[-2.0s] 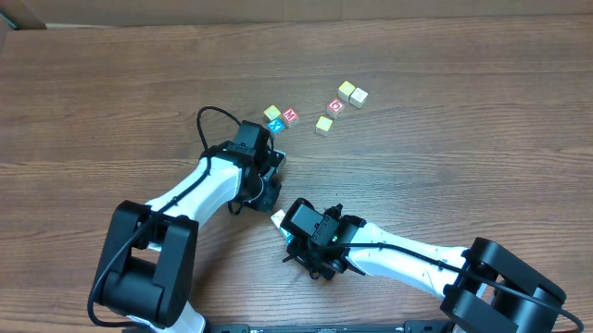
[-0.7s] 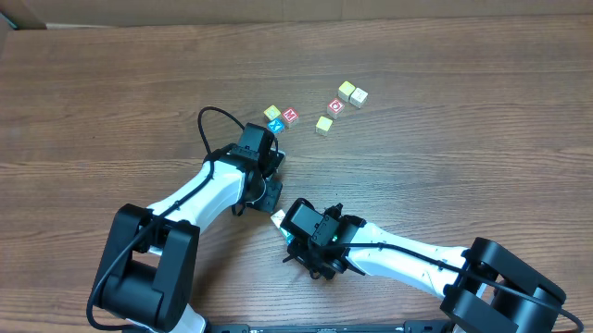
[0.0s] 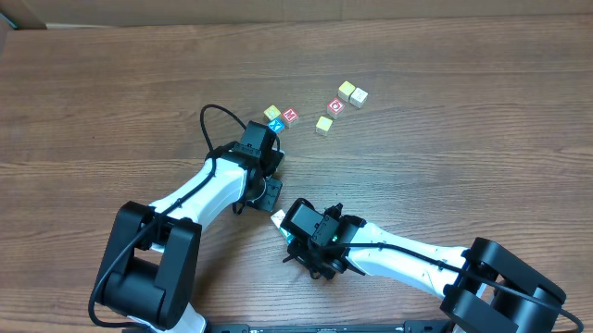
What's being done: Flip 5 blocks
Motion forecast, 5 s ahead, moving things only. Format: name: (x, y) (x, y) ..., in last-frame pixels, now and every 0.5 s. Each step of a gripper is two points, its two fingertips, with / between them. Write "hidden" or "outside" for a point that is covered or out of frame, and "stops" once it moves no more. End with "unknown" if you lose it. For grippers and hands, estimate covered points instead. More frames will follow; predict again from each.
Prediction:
robot's left gripper: (262, 200)/(262, 200) (264, 201)/(264, 201) (275, 208)/(275, 208) (278, 210)/(278, 210) (278, 210)/(278, 210) (280, 211)/(280, 211) (282, 210)/(282, 210) (289, 208)/(289, 208) (291, 206)/(291, 206) (293, 204)/(294, 205) (295, 203)/(295, 203)

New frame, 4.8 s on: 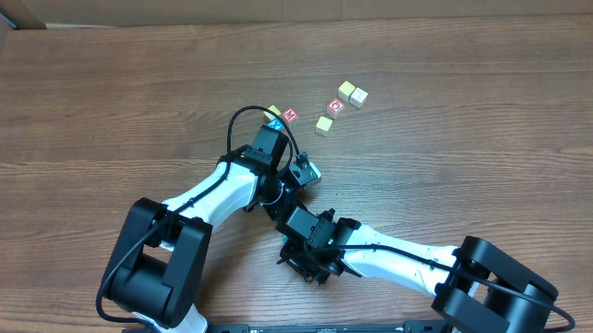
robot's left gripper: (294, 204)/(294, 204) (295, 203)/(295, 203) (292, 200)/(292, 200) (289, 199)/(289, 199) (278, 197)/(278, 198) (277, 199)/(277, 199) (278, 199)/(278, 199) (279, 199)/(279, 200) (285, 203)/(285, 203) (286, 203)/(286, 203) (289, 206)/(289, 206)

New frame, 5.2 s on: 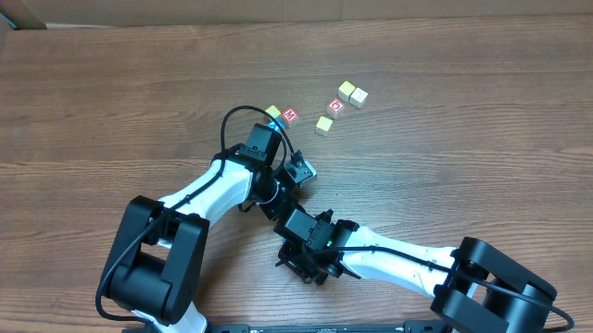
robot's left gripper: (292, 206)/(292, 206) (292, 206)/(292, 206) (292, 207)/(292, 207) (292, 206)/(292, 207) (292, 206)/(292, 206) (292, 205)/(292, 205) (290, 201)/(290, 201) (253, 184)/(253, 184) (240, 185)/(240, 185) stops
robot's right gripper: (293, 265)/(293, 265) (291, 265)/(291, 265) (289, 267)/(289, 267) (292, 268)/(292, 268) (294, 269)/(294, 269) (292, 274)/(292, 274) (291, 274)/(291, 274) (286, 280)/(286, 280) (267, 266)/(267, 266) (272, 258)/(272, 258) (277, 255)/(277, 255)

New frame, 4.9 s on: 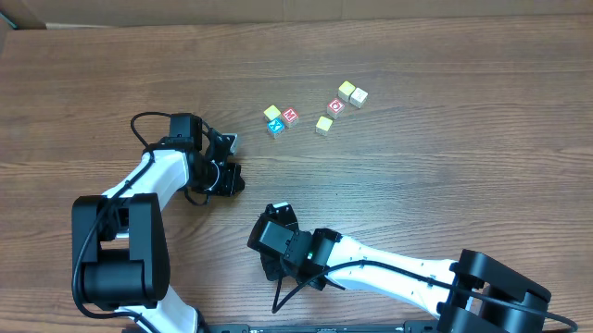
robot's left gripper: (240, 185)/(240, 185) (240, 185)/(240, 185) (240, 185)/(240, 185) (238, 186)/(239, 186) (218, 156)/(219, 156) (192, 242)/(203, 248) (167, 276)/(184, 284) (131, 267)/(197, 292) stops
robot's right gripper: (276, 256)/(276, 256) (280, 254)/(280, 254) (282, 253)/(282, 253) (267, 244)/(267, 244) (240, 227)/(290, 212) (269, 206)/(328, 192) (369, 145)/(427, 174) (415, 125)/(469, 163) (415, 125)/(469, 163) (415, 125)/(469, 163) (521, 72)/(550, 132)

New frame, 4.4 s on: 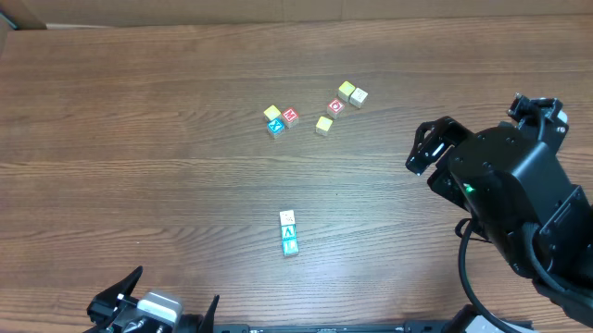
robot's left gripper: (131, 268)/(197, 293) (131, 268)/(197, 293) (131, 268)/(197, 293) (131, 268)/(197, 293) (131, 268)/(197, 293) (131, 268)/(197, 293) (131, 268)/(197, 293) (131, 268)/(197, 293) (131, 268)/(197, 293) (131, 268)/(197, 293) (134, 246)/(202, 274)
robot's right gripper: (415, 125)/(469, 163) (476, 84)/(515, 137) outside (526, 167)/(523, 189) (492, 174)/(493, 192) (477, 176)/(490, 194) (458, 180)/(502, 190) stops

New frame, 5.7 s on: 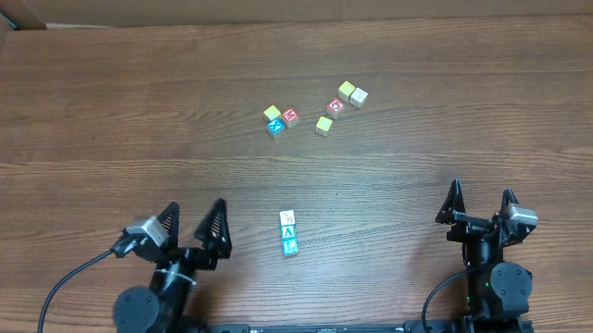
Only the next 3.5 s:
robot's left gripper: (171, 205)/(208, 200) (160, 201)/(188, 185) (150, 199)/(190, 187) (160, 200)/(205, 193) stops

